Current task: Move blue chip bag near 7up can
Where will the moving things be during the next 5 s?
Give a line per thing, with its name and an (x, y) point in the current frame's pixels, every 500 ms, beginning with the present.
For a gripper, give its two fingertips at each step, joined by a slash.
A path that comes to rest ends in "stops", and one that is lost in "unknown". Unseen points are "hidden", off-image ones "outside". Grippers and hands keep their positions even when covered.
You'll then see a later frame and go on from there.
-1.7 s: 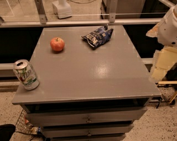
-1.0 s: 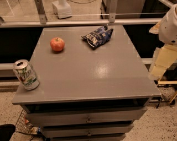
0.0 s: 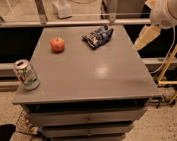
robot gripper: (135, 48)/(145, 3) (129, 40)/(141, 1) (122, 36)/(130, 0) (110, 36)/(114, 1) (103, 38)/(106, 5) (99, 40)/(103, 10) (95, 43)/(100, 15) (94, 46)/(99, 21) (93, 50)/(100, 26) (92, 48)/(97, 30) (92, 44)/(95, 33)

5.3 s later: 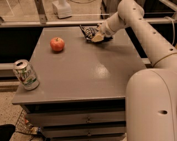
blue chip bag: (96, 34) (96, 34) (96, 34) (96, 34) (95, 34) (93, 32) (91, 29) (86, 29) (79, 31) (72, 36) (67, 44)
robot gripper: (92, 40)/(94, 35) (92, 40)/(94, 35) (92, 40)/(94, 35) (92, 40)/(94, 35) (91, 39)/(93, 34) (89, 37)/(92, 32) (87, 33)/(90, 28) (82, 33)/(85, 28) (75, 36)/(78, 30) (68, 42)/(71, 35) (62, 50)/(66, 43)

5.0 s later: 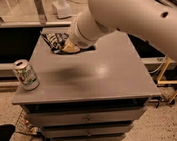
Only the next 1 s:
blue chip bag: (67, 44) (68, 53) (67, 55)
robot gripper: (62, 50)/(66, 43) (63, 61)/(66, 53) (62, 63)/(66, 55)

